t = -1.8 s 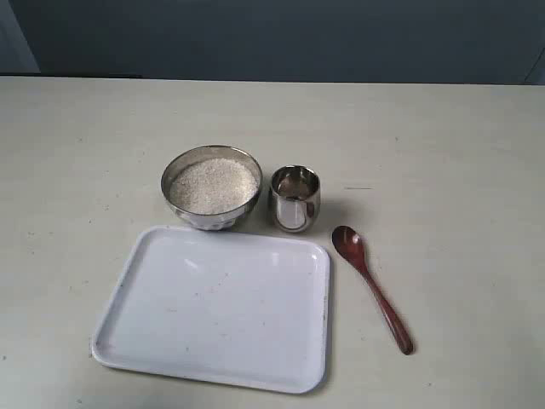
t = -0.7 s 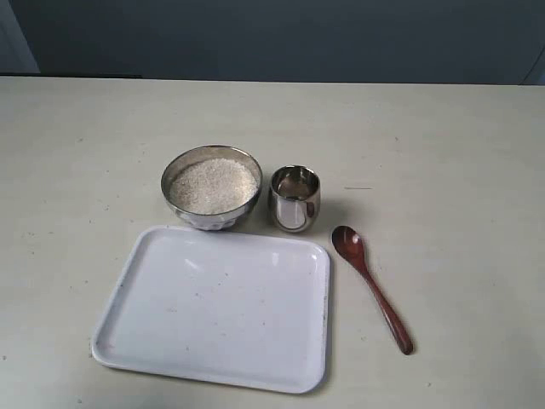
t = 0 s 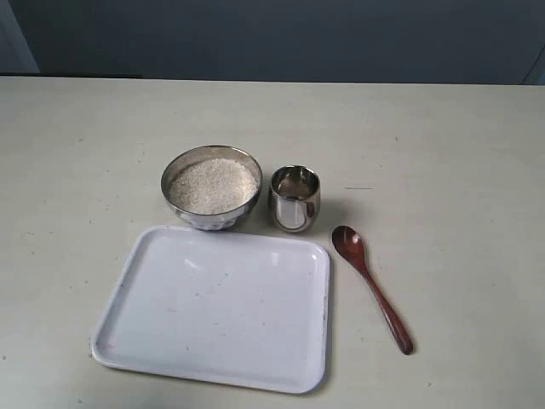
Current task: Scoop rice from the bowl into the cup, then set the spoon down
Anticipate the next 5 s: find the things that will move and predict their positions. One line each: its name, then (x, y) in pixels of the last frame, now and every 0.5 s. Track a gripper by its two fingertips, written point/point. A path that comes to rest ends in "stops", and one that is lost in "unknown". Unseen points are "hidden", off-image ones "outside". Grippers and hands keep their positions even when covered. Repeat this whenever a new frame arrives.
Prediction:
dark red wooden spoon: (372, 287) (372, 287) (372, 287) (372, 287) (372, 287) (372, 287) (372, 287) (372, 287) (385, 244) (399, 200) hidden
robot's right gripper: outside outside outside (537, 199)/(537, 199) (408, 279)/(408, 279) (393, 295)/(393, 295) (376, 315)/(407, 295) (384, 344)/(420, 321) (410, 348)/(422, 338) (434, 241)/(444, 228) (355, 153)/(354, 136)

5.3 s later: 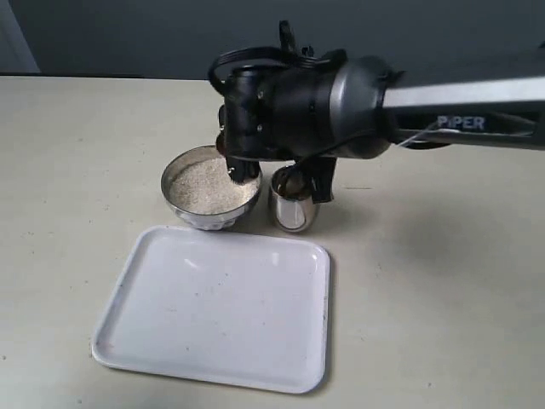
dark red wooden spoon: hidden hidden (256, 163) hidden hidden hidden hidden (242, 187) (242, 184) (252, 170) (280, 149)
small steel cup: (295, 199) (295, 199) (295, 199) (297, 202) (300, 205) (302, 206) (306, 207) stops
robot's right gripper: (331, 137)/(328, 122) (296, 157)/(292, 143) (296, 154)/(291, 141) (287, 162)/(281, 149) (285, 172)/(280, 159) (281, 174)/(276, 161) (279, 181)/(275, 168) (287, 176)/(282, 162) (294, 167)/(290, 153) (292, 171)/(290, 156) (325, 158)/(326, 144)

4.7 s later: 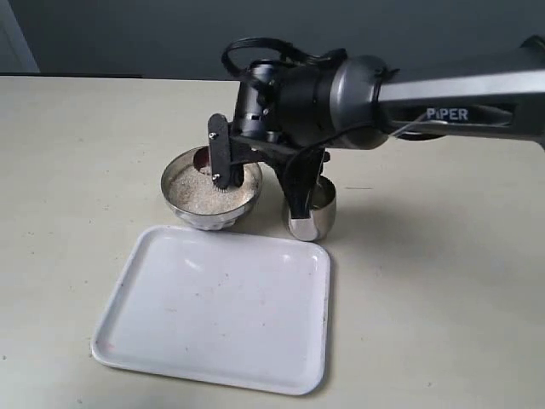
dark red wooden spoon: (261, 158) (293, 143) (329, 156) (353, 191) (360, 184) (364, 176) (364, 163) (357, 168) (355, 172) (363, 174) (364, 174)
robot's right gripper: (307, 167)/(306, 152) (337, 161)/(339, 146) (373, 178)/(376, 163) (398, 215)/(401, 200) (406, 199)/(410, 183) (409, 197)/(412, 182) (406, 192)/(411, 177) (415, 203)/(420, 188) (403, 200)/(407, 184) (408, 197)/(412, 181) (411, 189)/(415, 173)

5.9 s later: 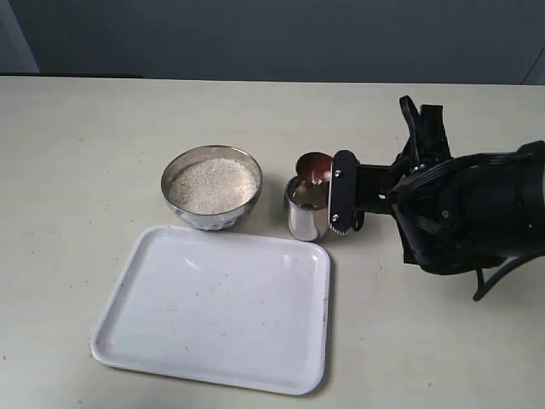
dark red wooden spoon: (366, 175) (365, 170) (368, 168) (358, 174) (309, 207) (271, 239) (234, 271) (224, 295) (233, 281) (238, 266) (238, 266)
robot's right gripper: (414, 183)/(416, 168) (416, 170)/(417, 154) (418, 167)/(419, 151) (424, 171)/(426, 155) (355, 234)/(362, 218) (299, 310)/(303, 292) (265, 322)/(270, 305) (263, 325)/(269, 308) (262, 337)/(274, 307) (222, 176)/(222, 175) (325, 3)/(326, 3)

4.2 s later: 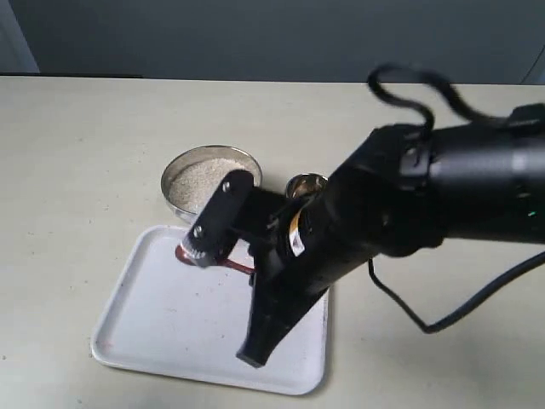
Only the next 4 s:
robot's right gripper: (258, 300)/(259, 298) (240, 112)/(240, 111) outside outside outside outside stops

